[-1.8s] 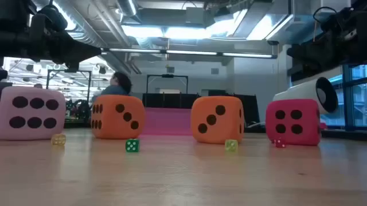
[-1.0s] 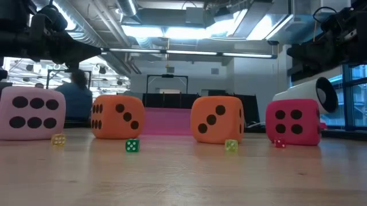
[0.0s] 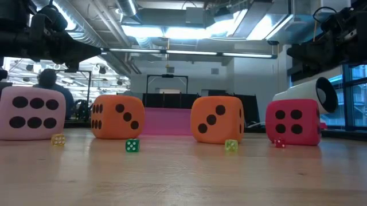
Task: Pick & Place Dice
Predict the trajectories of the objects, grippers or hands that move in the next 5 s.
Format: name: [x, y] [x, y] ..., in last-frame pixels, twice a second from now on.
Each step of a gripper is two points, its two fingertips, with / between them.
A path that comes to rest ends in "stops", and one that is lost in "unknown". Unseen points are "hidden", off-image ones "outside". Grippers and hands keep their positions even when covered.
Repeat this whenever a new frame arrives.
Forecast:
robot's left gripper: [100, 56]/[100, 56] [100, 56]/[100, 56] [100, 58]/[100, 58] [100, 58]/[100, 58] [100, 58]/[100, 58] [100, 58]/[100, 58] [100, 58]/[100, 58] [100, 54]/[100, 54] [101, 32]/[100, 30] [121, 38]/[120, 35] [99, 59]/[98, 56]
robot's right gripper: [288, 51]/[287, 52] [288, 51]/[287, 52] [288, 51]/[287, 52] [288, 51]/[287, 52] [288, 51]/[287, 52] [288, 51]/[287, 52] [288, 44]/[287, 45] [287, 45]/[287, 45] [284, 40]/[283, 41] [285, 35]/[284, 36] [282, 46]/[282, 50]

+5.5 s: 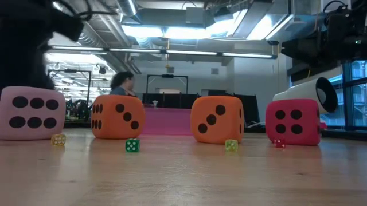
large light pink die: [32, 113] [32, 113] [25, 112] [41, 114] [58, 115] stops
robot's left gripper: [26, 81]/[22, 79] [34, 78]/[31, 74] outside [52, 93]/[49, 96] [52, 92]/[50, 97] [54, 96]/[53, 101] [51, 104]/[51, 105] [68, 92]/[68, 92] [52, 90]/[51, 91] [61, 90]/[47, 95] [69, 97]/[52, 95]

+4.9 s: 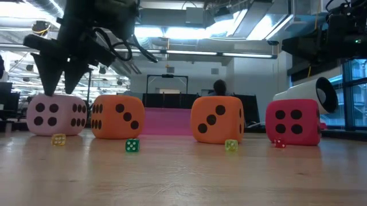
large light pink die: [57, 115] [57, 115] [58, 115] [58, 115] [58, 115] [58, 115] [58, 115] [57, 115] [57, 115] [83, 89] [105, 92]
robot's left gripper: [70, 95]/[52, 96] [74, 97]/[59, 97] [75, 97]/[60, 98] [80, 98]/[69, 100] [73, 97]/[62, 98] [75, 97]/[61, 98] [67, 111]/[51, 114] [67, 113]/[53, 114] [67, 112]/[53, 113] [91, 86]/[79, 88] [149, 65]/[148, 66]
robot's right gripper: [283, 42]/[282, 48] [283, 42]/[282, 48] [283, 42]/[282, 48] [283, 43]/[282, 48] [283, 43]/[282, 48] [283, 40]/[282, 46] [279, 38]/[276, 46] [263, 51]/[263, 57] stops

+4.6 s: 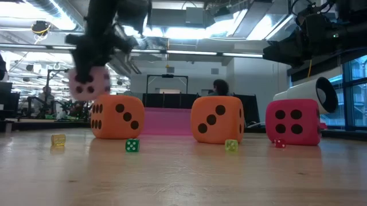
large light pink die: [89, 83] [109, 95] [129, 107] [145, 116] [149, 113] [152, 110] [155, 108] [153, 111] [151, 114] [149, 116] [149, 117]
robot's left gripper: [100, 79]/[90, 82] [154, 69]/[154, 71] [148, 113]/[146, 118] [147, 115]/[143, 120] [150, 109]/[145, 116] [153, 103]/[149, 110] [156, 106]/[152, 110] [151, 104]/[146, 110] [151, 107]/[145, 112] [151, 100]/[143, 108] [145, 78]/[144, 82]

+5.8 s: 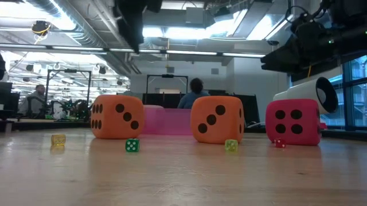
large orange die: [118, 117] [118, 117] [117, 117] [117, 117] [116, 117] [116, 117] [122, 112] [143, 91] [157, 76] [150, 90] [145, 101]
robot's left gripper: [136, 57]/[141, 47] [111, 90]/[125, 91] [122, 99]/[137, 93] [119, 100]/[127, 94] [115, 110]/[117, 108] [115, 116]/[116, 117] [117, 116]/[116, 117] [146, 84]/[146, 85] [150, 75]/[148, 82] [144, 97]/[141, 103] [144, 98]/[138, 103]

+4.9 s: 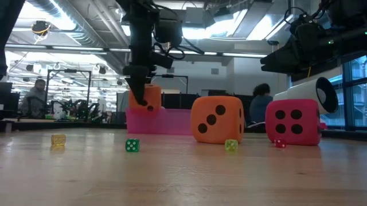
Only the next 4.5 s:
large orange die: [145, 101] [143, 101] [141, 105] [139, 108] [139, 109] [139, 109] [139, 108] [140, 108] stops
pink plastic bin: [171, 122] [168, 122] [166, 122] [164, 121] [162, 121] stops
robot's left gripper: [144, 99]/[139, 105] [143, 100]/[139, 102] [141, 106]/[138, 107] [139, 107]/[135, 109] [139, 105]/[135, 110] [139, 105]/[135, 109] [138, 104]/[133, 109] [139, 103]/[132, 109] [141, 105]/[137, 109] [143, 105]/[138, 109]
robot's right gripper: [260, 62]/[261, 69] [260, 62]/[261, 69] [260, 62]/[261, 69] [260, 62]/[261, 69] [260, 62]/[261, 69] [260, 62]/[261, 68] [256, 53]/[256, 58] [230, 50]/[230, 51] [186, 68]/[186, 68] [153, 86]/[153, 86]

